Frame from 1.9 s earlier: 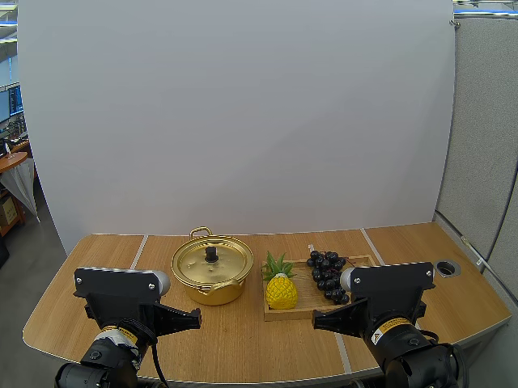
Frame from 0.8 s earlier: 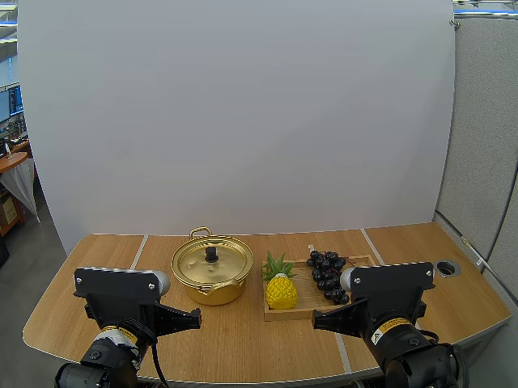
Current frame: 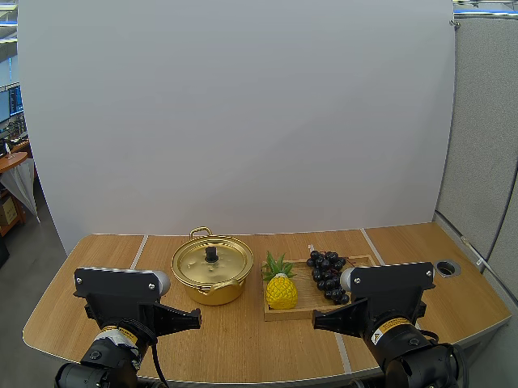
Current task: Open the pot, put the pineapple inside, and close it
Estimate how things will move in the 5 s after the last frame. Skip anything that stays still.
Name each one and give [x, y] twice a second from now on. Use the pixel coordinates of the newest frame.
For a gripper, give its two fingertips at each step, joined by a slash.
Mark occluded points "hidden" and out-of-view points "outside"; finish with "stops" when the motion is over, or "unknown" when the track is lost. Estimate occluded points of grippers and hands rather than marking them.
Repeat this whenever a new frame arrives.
robot's left gripper: [156, 285]/[156, 285] [155, 284]/[155, 284] [134, 216]/[134, 216] [126, 193]/[126, 193] [146, 203]/[146, 203] [150, 217]/[172, 217] [148, 226]/[186, 231] [148, 223]/[186, 229] [150, 220]/[187, 229] [184, 215]/[213, 229] [201, 234]/[224, 248]
robot's right gripper: [360, 299]/[360, 299] [359, 299]/[359, 299] [373, 225]/[373, 225] [385, 203]/[385, 203] [366, 237]/[366, 237] [354, 255]/[354, 255] [354, 253]/[354, 253] [347, 252]/[363, 250] [337, 256]/[380, 248] [331, 255]/[375, 249] [331, 252]/[375, 247]

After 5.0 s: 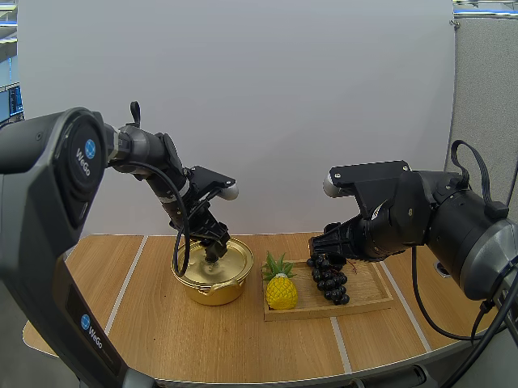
gold pot lid: [212, 259] [212, 259] [212, 259] [211, 258] [197, 171] [181, 73] [167, 28] stops
robot's left gripper: [201, 234]/[224, 248] [201, 236]/[224, 249] [202, 243]/[225, 255] [209, 248]/[218, 253] [206, 196]/[215, 201] [177, 69]/[190, 73] [155, 6]/[169, 9] stops
robot's right gripper: [331, 252]/[375, 247] [331, 252]/[375, 247] [331, 252]/[375, 247] [331, 252]/[375, 247] [331, 252]/[375, 247] [324, 250]/[367, 248] [313, 247]/[356, 249] [293, 250]/[333, 254] [268, 270]/[308, 268] [264, 269]/[303, 271] [272, 277]/[309, 279]

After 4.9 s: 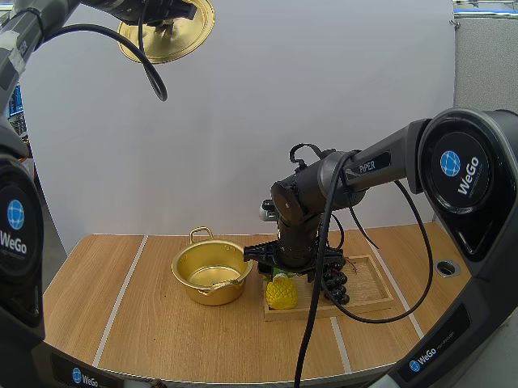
yellow toy pineapple: [280, 285] [280, 285] [280, 285] [280, 285] [280, 285] [259, 278] [238, 271] [221, 267] [218, 271] [214, 272] [214, 272]
robot's right gripper: [273, 278]/[310, 280] [266, 281]/[304, 281] [265, 283]/[302, 283] [265, 293]/[301, 292] [265, 294]/[298, 293] [243, 252]/[276, 250] [203, 249]/[236, 244] [207, 277]/[237, 269] [206, 280]/[236, 272] [202, 282]/[235, 273] [200, 232]/[238, 226]

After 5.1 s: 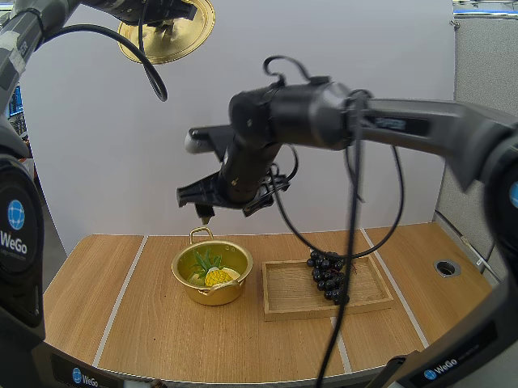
gold pot lid: [167, 28] [167, 28] [167, 28] [167, 28] [167, 29] [173, 81] [184, 141] [196, 200] [207, 241] [214, 253] [214, 255]
robot's left gripper: [155, 6]/[169, 9] [155, 6]/[169, 9] [155, 6]/[169, 9] [155, 6]/[169, 9] [155, 6]/[169, 9] [167, 65]/[180, 68] [179, 158]/[190, 162] [194, 216]/[202, 221] [212, 226]/[220, 231] [212, 242]/[219, 247] [211, 247]/[218, 252]
robot's right gripper: [205, 219]/[245, 213] [238, 219]/[282, 207] [277, 221]/[278, 221] stops

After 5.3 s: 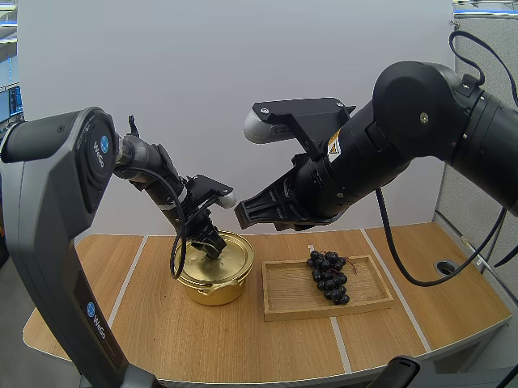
gold pot lid: [214, 257] [209, 247] [211, 255] [212, 260] stops
robot's left gripper: [211, 247]/[218, 252] [207, 235]/[215, 241] [209, 247]/[216, 252] [211, 249]/[218, 254] [212, 245]/[231, 256] [204, 165]/[229, 179] [184, 86]/[218, 113] [136, 41]/[184, 79] [118, 84]/[119, 84] [88, 123]/[89, 123] [111, 170]/[111, 170]
robot's right gripper: [278, 221]/[278, 221] [278, 221]/[278, 221] [278, 221]/[278, 221] [278, 221]/[278, 221] [278, 221]/[278, 221] [278, 222]/[278, 222] [278, 222]/[278, 222] [298, 194]/[298, 194] [371, 141]/[371, 141] [408, 93]/[408, 93] [378, 182]/[378, 182]

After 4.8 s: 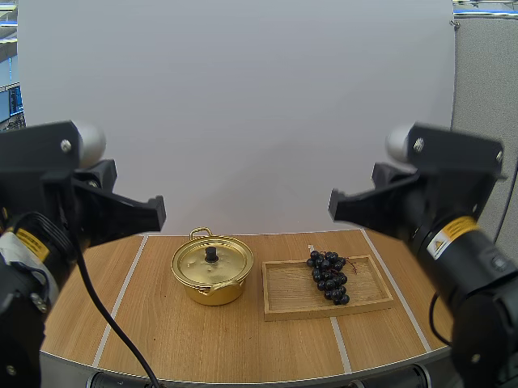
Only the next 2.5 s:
robot's left gripper: [100, 147]/[100, 147] [110, 180]/[110, 180] [121, 192]/[121, 192] [145, 255]/[145, 255] [154, 286]/[154, 286] [154, 285]/[154, 285]
robot's right gripper: [389, 143]/[389, 143] [367, 202]/[367, 202] [364, 223]/[364, 223] [353, 276]/[353, 276] [352, 300]/[352, 300] [352, 300]/[352, 300]

